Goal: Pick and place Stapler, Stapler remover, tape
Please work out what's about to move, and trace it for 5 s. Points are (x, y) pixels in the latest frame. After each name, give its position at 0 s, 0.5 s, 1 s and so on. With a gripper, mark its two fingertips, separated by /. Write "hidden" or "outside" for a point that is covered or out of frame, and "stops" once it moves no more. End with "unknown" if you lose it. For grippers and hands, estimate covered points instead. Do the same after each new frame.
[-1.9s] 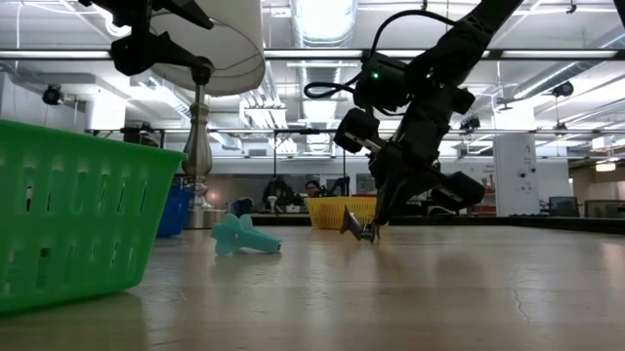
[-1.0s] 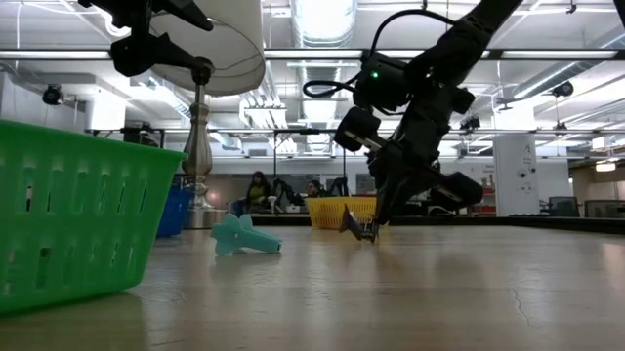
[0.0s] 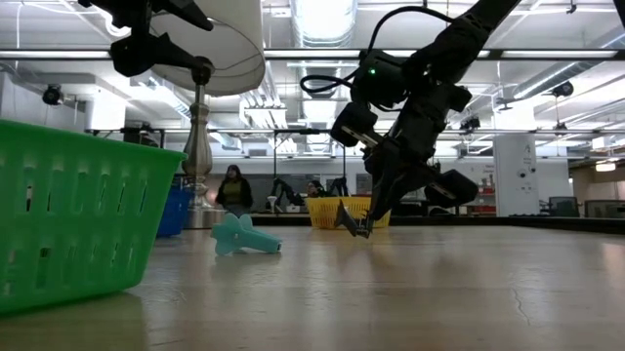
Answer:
dark staple remover: (353, 220) (337, 203) (321, 185) (308, 169) (298, 154) (289, 142) (286, 141) (254, 98) (237, 59) (234, 43) (231, 27)
robot's left gripper: (199, 65)/(209, 29) (199, 65)/(210, 29) (197, 68)/(207, 31) (192, 72)/(202, 36) (191, 72)/(202, 34) (191, 72)/(202, 34) (191, 72)/(202, 34) (181, 94)/(191, 54) (207, 66)/(209, 18) (209, 34)/outside (206, 18)/outside
robot's right gripper: (374, 218)/(374, 218) (374, 218)/(374, 218) (358, 201)/(358, 201) (314, 150)/(314, 150) (313, 147)/(313, 147) (313, 146)/(313, 146) (313, 146)/(313, 146) (276, 103)/(276, 103) (251, 43)/(251, 43) (252, 38)/(252, 38) (251, 36)/(251, 36)

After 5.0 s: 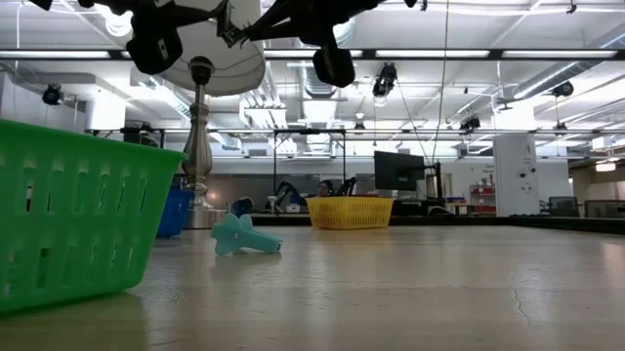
dark staple remover: (230, 26) (228, 22) (228, 22) (228, 20) (217, 16) (138, 13) (19, 24) hidden hidden hidden hidden
robot's left gripper: (206, 17)/outside (210, 18)/outside (213, 15)/outside (211, 8)/(210, 0) outside outside outside outside (34, 116)/(38, 91) (70, 14)/outside outside
robot's right gripper: (251, 36)/(251, 36) (247, 28)/(247, 28) (248, 30)/(248, 30) (248, 29)/(248, 29) (247, 27)/(249, 33) (263, 54)/(277, 84) (284, 93)/(298, 112) (298, 104)/(310, 121) (303, 111)/(313, 126) (280, 151)/(288, 165) (267, 208)/(275, 218)

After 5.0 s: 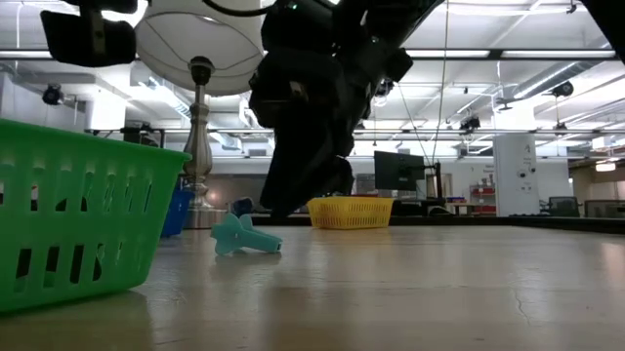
teal stapler: (244, 236) (244, 236) (244, 236) (244, 236) (244, 183) (245, 51) (244, 10) (247, 3) stops
robot's left gripper: outside outside outside outside outside (184, 11)/outside outside outside outside outside outside
robot's right gripper: (269, 208)/(277, 218) (246, 211)/(257, 223) (243, 214)/(251, 223) (241, 223)/(246, 228) (243, 221)/(243, 221) (244, 62)/(244, 62) (244, 2)/(244, 3) (246, 10)/(246, 10) outside outside outside

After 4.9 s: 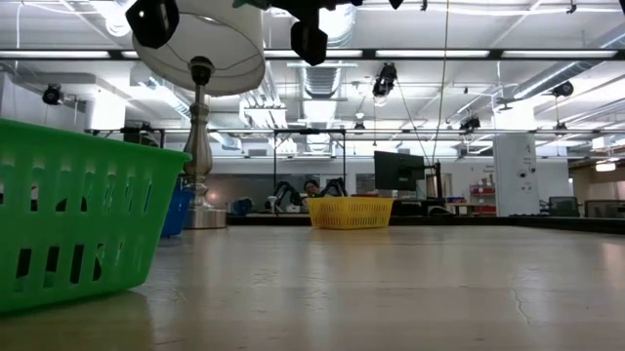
teal stapler: (250, 0) (251, 0) hidden (8, 49) hidden hidden hidden hidden hidden hidden hidden
robot's left gripper: outside outside outside outside outside outside outside (62, 152)/(56, 133) (62, 193)/(53, 180) (76, 201)/(68, 189) (85, 206)/(79, 195)
robot's right gripper: outside outside/(246, 2) outside/(248, 1) outside/(249, 10) outside/(254, 26) outside/(255, 32) (254, 3)/(257, 36) stops

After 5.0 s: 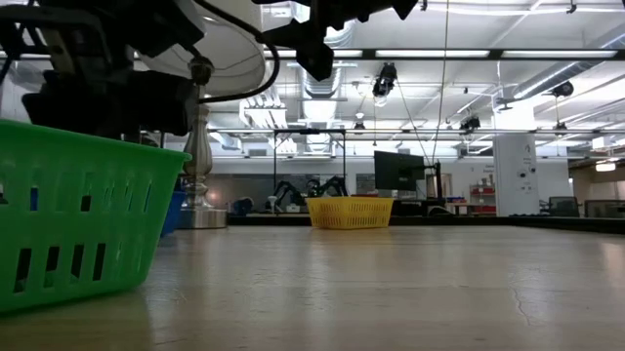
translucent tape dispenser: hidden hidden hidden hidden hidden (83, 96) (30, 124) (36, 200) stops
robot's left gripper: (85, 206)/(79, 195) (94, 209)/(87, 198) (103, 205)/(98, 195) (93, 201)/(92, 200) (132, 160)/(132, 160) (95, 29)/(95, 29) (27, 92)/(26, 88) (71, 112)/(67, 84) (216, 33)/(216, 33) outside (143, 21)/(142, 19)
robot's right gripper: (254, 3)/(257, 37) (254, 2)/(257, 37) (254, 2)/(257, 37) (254, 2)/(257, 37) (254, 3)/(257, 37) (254, 1)/(256, 36) (257, 12)/(260, 45) (276, 35)/(277, 63) (299, 9)/(299, 9) (362, 24)/(362, 24) (395, 67)/(395, 67)

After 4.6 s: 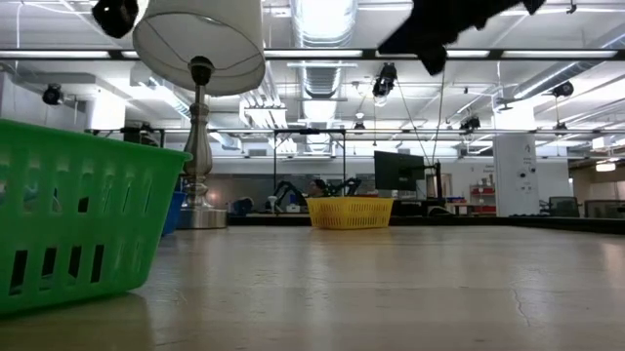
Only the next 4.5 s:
robot's left gripper: outside (140, 30)/(139, 28) (131, 68)/(130, 66) (135, 77)/(134, 75) (134, 84)/(132, 83) stops
robot's right gripper: (374, 47)/(374, 47) (401, 70)/(401, 70) (436, 84)/(436, 84) (473, 102)/(473, 102) stops

